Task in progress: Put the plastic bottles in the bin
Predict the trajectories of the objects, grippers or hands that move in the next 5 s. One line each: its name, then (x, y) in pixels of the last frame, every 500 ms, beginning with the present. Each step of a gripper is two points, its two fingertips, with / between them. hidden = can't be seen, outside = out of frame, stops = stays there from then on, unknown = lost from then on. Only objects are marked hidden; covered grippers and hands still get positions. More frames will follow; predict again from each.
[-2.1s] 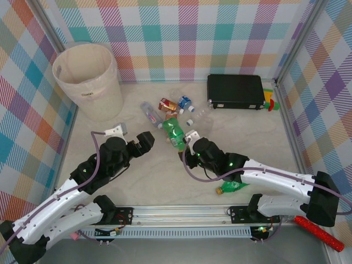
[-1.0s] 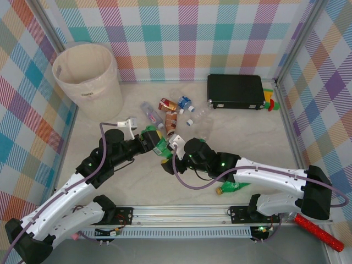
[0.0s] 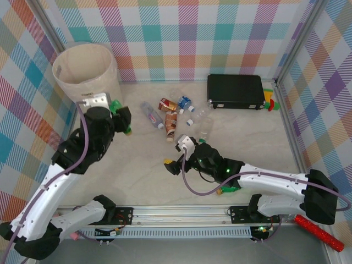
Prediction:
green plastic bottle: (119, 116) (88, 80) (76, 52) (88, 72) hidden (100, 76) stops
robot's left gripper: (110, 111)/(124, 108) (71, 73)/(83, 65) (57, 49)/(65, 38) (58, 59)/(74, 45) (80, 78)/(100, 65) (111, 113)/(133, 106) (120, 135)/(142, 132) (120, 141)/(141, 138) (118, 145)/(138, 142) stops
robot's right gripper: (166, 159)/(180, 143) (171, 161)/(185, 144) (170, 162)/(184, 145) (170, 162)/(184, 145) (171, 161)/(185, 145) (175, 153)/(191, 141) (189, 150)/(208, 144) (211, 151)/(232, 154) (233, 161)/(255, 171) (228, 175)/(247, 187) (221, 174)/(239, 185)

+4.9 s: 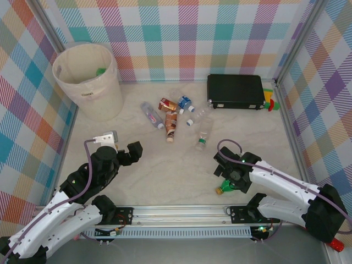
green plastic bottle: (232, 183) (228, 181) (222, 178) (219, 175) (220, 175) (217, 173) (213, 170) (208, 164) (208, 162) stops
robot's left gripper: (118, 146)/(138, 143) (118, 146)/(138, 143) (128, 148)/(147, 146) (128, 148)/(147, 147) (128, 148)/(147, 147) (127, 148)/(146, 146) (127, 149)/(145, 147) (125, 150)/(144, 148) (128, 150)/(146, 148) stops
robot's right gripper: (221, 174)/(240, 185) (219, 174)/(237, 183) (214, 170)/(232, 176) (210, 167)/(226, 169) (209, 164)/(227, 166) (211, 171)/(226, 171) (206, 164)/(218, 164) (198, 158)/(214, 158) (208, 173)/(224, 173) (203, 175)/(215, 174) (204, 176)/(213, 175)

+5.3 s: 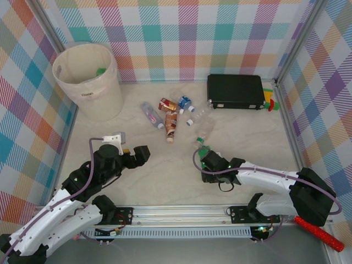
green plastic bottle: (206, 159) (205, 157) (177, 139) (162, 139) (157, 141) (154, 142) (141, 133) (117, 117) (99, 102) (91, 91) (83, 80)
robot's left gripper: (130, 150)/(147, 148) (130, 150)/(147, 147) (144, 144)/(159, 139) (151, 140)/(165, 135) (152, 136)/(164, 132) (151, 136)/(160, 133) (134, 124)/(146, 122) (110, 115)/(123, 111) (79, 86)/(91, 80) (55, 68)/(62, 57) (49, 48)/(59, 35)
robot's right gripper: (205, 176)/(213, 175) (205, 174)/(211, 173) (181, 155)/(186, 152) (165, 157)/(170, 153) (164, 158)/(168, 154) (159, 163)/(172, 150) (164, 157)/(179, 143) (172, 156)/(188, 143) (174, 154)/(189, 141) (174, 157)/(188, 143) (172, 159)/(185, 145)

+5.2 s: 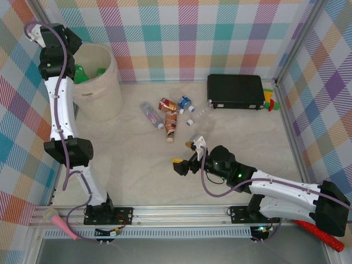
clear bottle with green neck label: (205, 131) (205, 131) (205, 131) (205, 131) (205, 131) (205, 131) (205, 131) (205, 132) (192, 132) (177, 132) (165, 135)
robot's left gripper: (51, 55)/(66, 37) (67, 65)/(84, 49) (104, 110)/(124, 100) (121, 143)/(142, 139) (119, 150)/(139, 146) (120, 152)/(140, 148) (121, 152)/(140, 148) (121, 152)/(140, 148) (120, 152)/(139, 147) (125, 149)/(142, 144) (144, 139)/(157, 134)
robot's right gripper: (172, 159)/(185, 145) (172, 159)/(186, 145) (174, 156)/(189, 144) (177, 145)/(194, 139) (192, 140)/(206, 141) (196, 140)/(206, 144) (199, 140)/(207, 143) (199, 141)/(207, 144) (200, 143)/(207, 145) (183, 142)/(191, 141) (168, 151)/(174, 146)

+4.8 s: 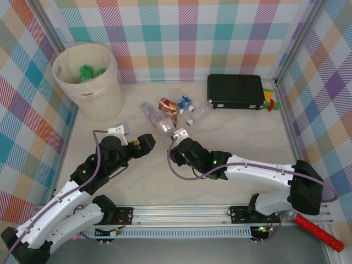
clear bottle with green neck label: (168, 131) (160, 140) (160, 142) (130, 113) (93, 77) (84, 66) (90, 78) hidden (90, 79) stops
robot's left gripper: (138, 141)/(153, 137) (152, 136)/(162, 132) (154, 134)/(161, 132) (118, 105)/(128, 101) (67, 68)/(77, 58) (54, 51)/(62, 40) (54, 62)/(70, 44) (101, 92)/(119, 78) (124, 132)/(145, 126) (118, 152)/(137, 147) (111, 158)/(130, 152)
robot's right gripper: (171, 149)/(178, 144) (164, 156)/(170, 150) (161, 164)/(174, 148) (174, 165)/(188, 150) (176, 163)/(190, 148) (176, 162)/(191, 148) (175, 164)/(189, 149) (176, 161)/(192, 148) (177, 156)/(194, 147) (168, 139)/(178, 138) (166, 137)/(176, 137)

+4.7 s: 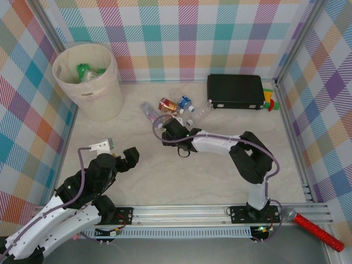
brown coffee bottle: (171, 125) (171, 127) (172, 128) (172, 129) (171, 132) (170, 136) (168, 138) (167, 141) (166, 143) (159, 143) (131, 118)
robot's left gripper: (115, 154)/(134, 149) (110, 159)/(128, 153) (110, 161)/(128, 155) (119, 158)/(136, 150) (143, 148)/(159, 141) (156, 135)/(170, 128) (153, 131)/(164, 126) (158, 133)/(168, 129) (159, 134)/(166, 132) (152, 135)/(160, 133) (123, 112)/(133, 109)
robot's right gripper: (166, 138)/(177, 137) (166, 137)/(175, 137) (173, 141)/(179, 140) (173, 145)/(179, 143) (171, 154)/(175, 150) (172, 153)/(177, 149) (170, 157)/(174, 153) (170, 159)/(174, 154) (170, 159)/(173, 155) (165, 163)/(178, 149) (167, 159)/(181, 146)

